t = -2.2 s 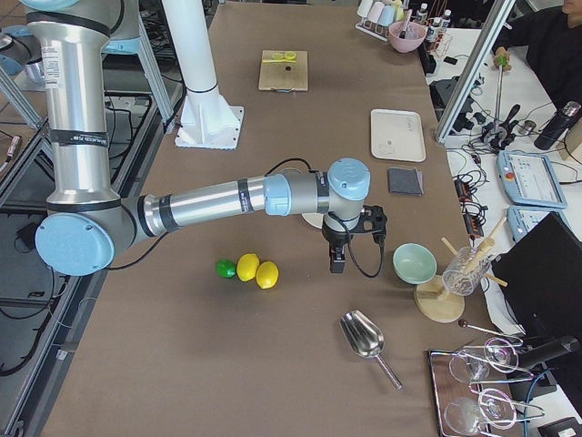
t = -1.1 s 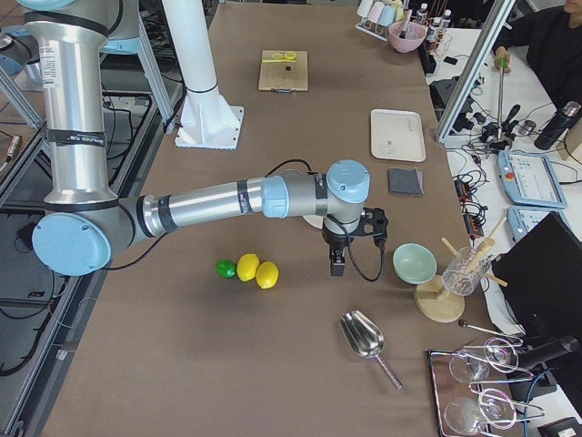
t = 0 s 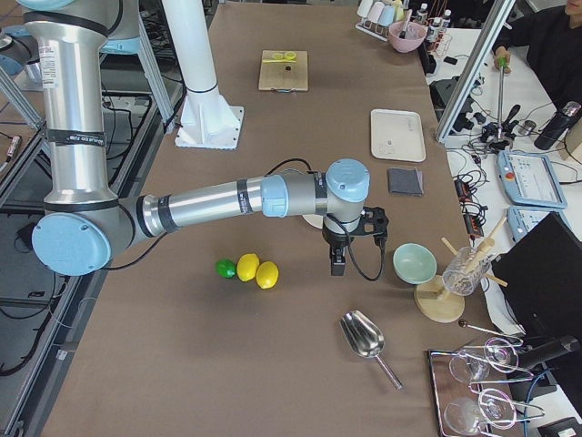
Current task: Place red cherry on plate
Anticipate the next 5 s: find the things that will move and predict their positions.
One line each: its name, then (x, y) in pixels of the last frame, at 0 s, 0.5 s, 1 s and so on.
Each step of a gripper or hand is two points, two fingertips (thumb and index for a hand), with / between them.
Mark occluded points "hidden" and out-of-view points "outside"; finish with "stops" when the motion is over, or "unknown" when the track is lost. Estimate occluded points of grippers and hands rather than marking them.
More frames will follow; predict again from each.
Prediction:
round cream plate: (327, 209) (327, 209) (327, 209) (327, 209) (327, 209) (327, 209) (329, 207) (330, 203) (332, 200) (329, 176) (325, 147)
robot's left gripper: outside/(330, 1) outside/(329, 1) outside/(331, 1) outside/(335, 4) (341, 1)/(338, 9) stops
robot's right gripper: (334, 241)/(335, 271) (334, 240)/(335, 270) (337, 237)/(339, 267) (346, 224)/(353, 253) (346, 220)/(354, 246) (335, 212)/(341, 235) (327, 214)/(333, 236) (330, 219)/(333, 230) (336, 218)/(336, 219) (349, 182)/(349, 183) (338, 149)/(338, 150)

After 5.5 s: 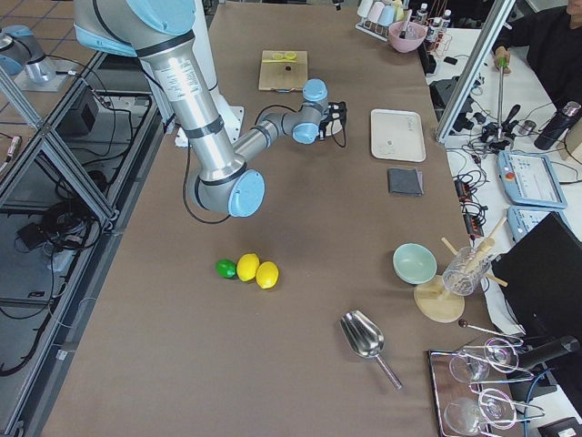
hand on the left: (508, 65)/(500, 69) (508, 65)/(500, 69) (510, 63)/(501, 67) (512, 59)/(503, 64) (520, 50)/(510, 55) (528, 39)/(517, 45) (521, 39)/(511, 44) (514, 38)/(504, 44) (509, 38)/(499, 43) (504, 36)/(496, 41) (500, 35)/(493, 40)
robot's left gripper: (340, 2)/(337, 10) (339, 2)/(337, 10) (341, 1)/(340, 8) (338, 13)/(336, 19) (319, 36)/(315, 42) (305, 52)/(301, 60) (299, 57)/(294, 65) (296, 61)/(292, 68) (295, 64)/(293, 67) stops
robot's right gripper: (323, 135)/(323, 136) (318, 138)/(318, 138) (322, 137)/(322, 145) (327, 124)/(327, 143) (336, 136)/(335, 155) (344, 148)/(344, 168) (346, 152)/(345, 172) stops

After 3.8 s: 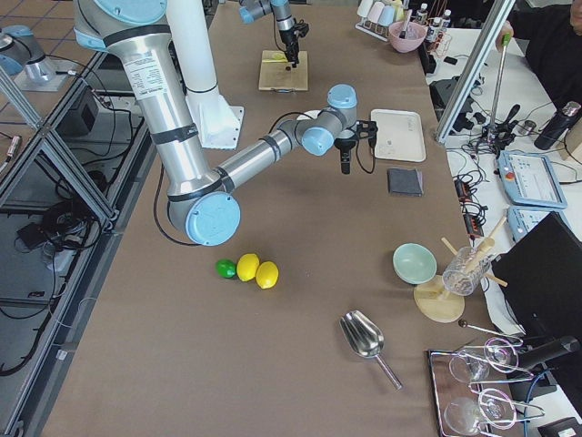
dark red cherry: (288, 68) (288, 68) (288, 68) (291, 71) (299, 79) (307, 87) (309, 103) (309, 115) (310, 126) stops
green-handled reacher tool: (497, 95) (495, 95) (493, 96) (491, 96) (492, 96) (493, 96) (489, 95) (482, 92) (476, 89) (491, 91) (497, 100)
hand on the left: (510, 38)/(500, 44) (506, 37)/(497, 42) (501, 36)/(494, 40) (499, 35)/(492, 40) (501, 36)/(494, 41) (503, 38)/(496, 43) (504, 43)/(495, 48) (502, 52)/(493, 56) (500, 59)/(491, 63) stops
hand on the right: outside outside outside outside outside outside outside outside (488, 150)/(488, 160) (509, 78)/(509, 84) (506, 66)/(503, 70)
robot's left gripper: (295, 63)/(293, 67) (295, 65)/(293, 68) (294, 66)/(294, 66) (296, 61)/(296, 62) (311, 59)/(310, 59) (321, 75)/(321, 75) (314, 102)/(314, 102) (312, 116)/(312, 116) (315, 116)/(314, 118) (326, 96)/(323, 105) (347, 52)/(339, 62)
robot's right gripper: (346, 152)/(346, 172) (347, 152)/(347, 172) (348, 152)/(348, 172) (350, 151)/(349, 172) (351, 160)/(351, 182) (354, 180)/(355, 203) (353, 196)/(356, 219) (354, 201)/(357, 224) (354, 200)/(357, 224) (352, 212)/(355, 237) (335, 260)/(339, 289)

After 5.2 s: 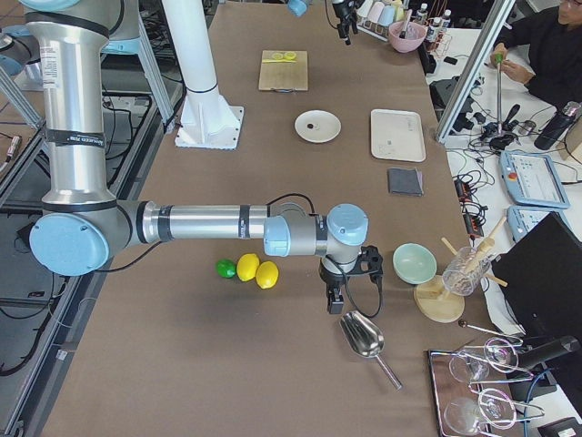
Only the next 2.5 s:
hand on the left: (503, 57)/(495, 62) (502, 57)/(494, 62) (502, 57)/(493, 62) (502, 57)/(493, 62) (502, 57)/(493, 62) (513, 52)/(506, 54)
hand on the right: (505, 62)/(500, 66) (509, 59)/(506, 63) (514, 56)/(512, 61) stops
robot's left gripper: (353, 35)/(346, 46) (353, 9)/(351, 20) outside outside stops
robot's right gripper: (327, 276)/(331, 307) (322, 290)/(326, 322) (333, 282)/(337, 314) (341, 272)/(344, 304) stops

